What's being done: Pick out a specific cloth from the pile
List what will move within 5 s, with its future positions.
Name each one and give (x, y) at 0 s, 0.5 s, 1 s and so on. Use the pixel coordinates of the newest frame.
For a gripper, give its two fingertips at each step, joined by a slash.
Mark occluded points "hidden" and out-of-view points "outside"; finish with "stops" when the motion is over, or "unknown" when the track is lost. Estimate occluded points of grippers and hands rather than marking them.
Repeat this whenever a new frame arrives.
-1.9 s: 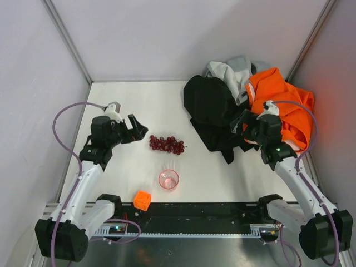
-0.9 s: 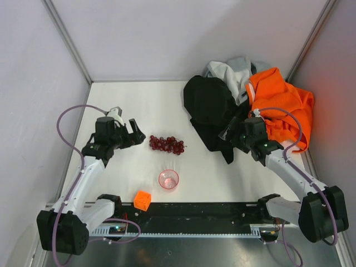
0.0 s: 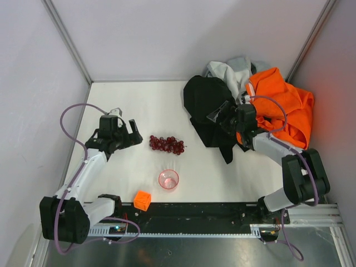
small black cloth: (220, 134) (220, 133) (222, 130) (231, 132) (234, 133) stops
large black cloth: (212, 103) (211, 103) (217, 102) (247, 95) (253, 105) (251, 117) stops
orange cloth: (281, 109) (279, 110) (279, 112) (280, 118) (288, 120) (295, 122) (297, 124) stops
robot's right gripper: (209, 116)/(220, 125) (215, 120)/(217, 123) (222, 118)/(222, 118) (280, 80)/(280, 80) (294, 112)/(294, 112) (270, 132)/(272, 135) (265, 118)/(281, 129) (260, 123)/(276, 134) (256, 134)/(272, 146) (250, 137)/(262, 150) (244, 125)/(252, 139)

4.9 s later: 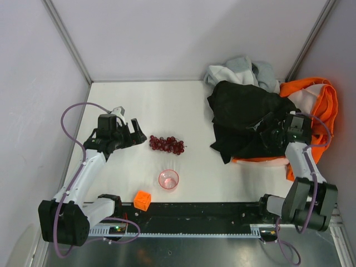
large black cloth: (251, 120) (251, 117) (251, 114) (261, 105) (293, 91) (278, 118) (276, 121) (275, 125) (278, 127) (279, 124) (280, 123)
orange cloth: (299, 125) (299, 124) (297, 124) (292, 131) (286, 142) (291, 133) (296, 130) (299, 127) stops
robot's left gripper: (129, 142)/(146, 138) (130, 142)/(146, 138) (130, 142)/(146, 138) (130, 142)/(146, 138) (130, 143)/(147, 138) (131, 143)/(147, 138) (131, 142)/(147, 138) (132, 137)/(147, 133) (136, 136)/(150, 132) (138, 139)/(151, 134) (140, 142)/(153, 137)
robot's right gripper: (247, 127)/(256, 141) (236, 117)/(243, 130) (241, 124)/(241, 124) (270, 97)/(270, 98) (330, 90)/(331, 91) (305, 120)/(305, 120) (282, 140)/(282, 140) (279, 135)/(284, 140) (275, 124)/(291, 137) (253, 136)/(268, 149) (235, 159)/(244, 174)

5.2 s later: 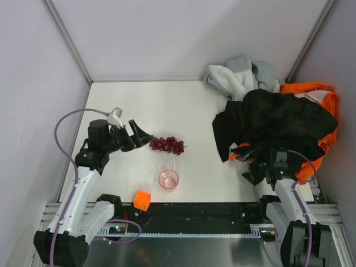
small black cloth: (235, 129) (235, 129) (235, 129) (235, 129) (235, 129) (236, 131) (236, 131) (236, 131) (236, 131) (240, 131) (243, 131)
large black cloth: (280, 122) (280, 122) (281, 122) (281, 122) (284, 118) (289, 100) (290, 108) (289, 111) stops
orange cloth: (299, 127) (299, 127) (299, 127) (300, 127) (302, 125) (297, 133) (296, 133) (298, 129) stops
robot's left gripper: (140, 142)/(153, 137) (141, 144)/(154, 140) (150, 149)/(163, 146) (161, 151)/(178, 154) (155, 145)/(175, 149) (156, 146)/(175, 150) (166, 142)/(185, 146) (191, 134)/(209, 137) (212, 140)/(229, 141) (226, 139)/(241, 139) (240, 138)/(241, 138)
robot's right gripper: (236, 158)/(243, 174) (240, 150)/(245, 166) (242, 150)/(245, 162) (247, 157)/(247, 157) (257, 143)/(258, 143) (292, 107)/(292, 107) (289, 126)/(289, 126) (284, 136)/(284, 136) stops

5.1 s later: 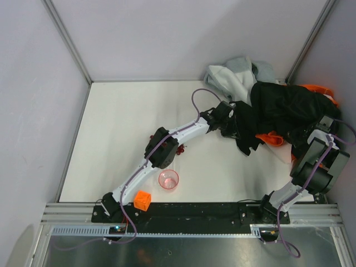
small black cloth: (244, 131) (242, 131) (240, 131) (233, 129) (216, 129) (212, 144) (211, 146) (214, 146) (214, 146) (212, 144) (214, 115)
robot's left gripper: (241, 138)/(241, 138) (234, 141)/(234, 141) (230, 124)/(230, 124) (223, 99)/(223, 99) (205, 78)/(205, 78) (214, 121)/(217, 121) (206, 144)/(222, 149) (214, 148)/(230, 155) (222, 148)/(222, 149) (216, 144)/(217, 145) (212, 95)/(212, 95)
robot's right gripper: (283, 137)/(283, 137) (281, 137)/(281, 137) (278, 130)/(282, 139) (278, 125)/(285, 140) (279, 124)/(286, 140) (278, 126)/(286, 141) (278, 126)/(286, 141) (277, 127)/(285, 142) stops

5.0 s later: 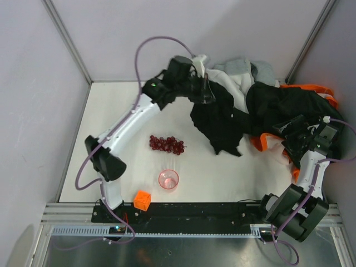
small black cloth: (217, 118) (173, 83) (123, 75) (122, 95) (126, 120) (128, 127) stops
large black cloth: (287, 114) (285, 115) (285, 116) (285, 117) (285, 117) (285, 117) (284, 118) (284, 119) (281, 120) (279, 122) (279, 123)
orange cloth: (295, 131) (295, 131) (290, 132) (290, 132) (290, 132) (290, 132) (290, 132) (290, 132) (293, 129) (297, 127) (299, 125)
robot's left gripper: (214, 99)/(215, 99) (165, 55)/(165, 55) (116, 44)/(116, 44) (112, 67)/(112, 67) (120, 112)/(121, 112) (128, 129)/(128, 129) (126, 128)/(129, 125) (118, 125)/(130, 114) (125, 128)/(139, 120) (136, 142)/(154, 141) (133, 148)/(151, 147)
robot's right gripper: (275, 126)/(283, 141) (275, 127)/(283, 142) (275, 127)/(283, 142) (273, 127)/(281, 142) (267, 127)/(277, 141) (261, 129)/(272, 143) (258, 130)/(270, 143) (251, 131)/(263, 143) (241, 133)/(254, 144) (234, 142)/(250, 150) (239, 148)/(256, 155)

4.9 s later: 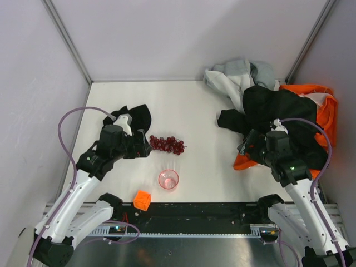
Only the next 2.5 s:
large black cloth: (279, 123) (279, 124) (277, 127) (275, 130) (273, 130) (271, 131)
robot's left gripper: (133, 148)/(152, 148) (132, 146)/(151, 145) (132, 145)/(151, 144) (132, 145)/(151, 144) (132, 144)/(151, 143) (131, 141)/(150, 140)
robot's right gripper: (239, 147)/(256, 155) (231, 152)/(248, 160) (212, 155)/(226, 162) (201, 156)/(212, 159) (216, 148)/(231, 151) (247, 138)/(266, 146)

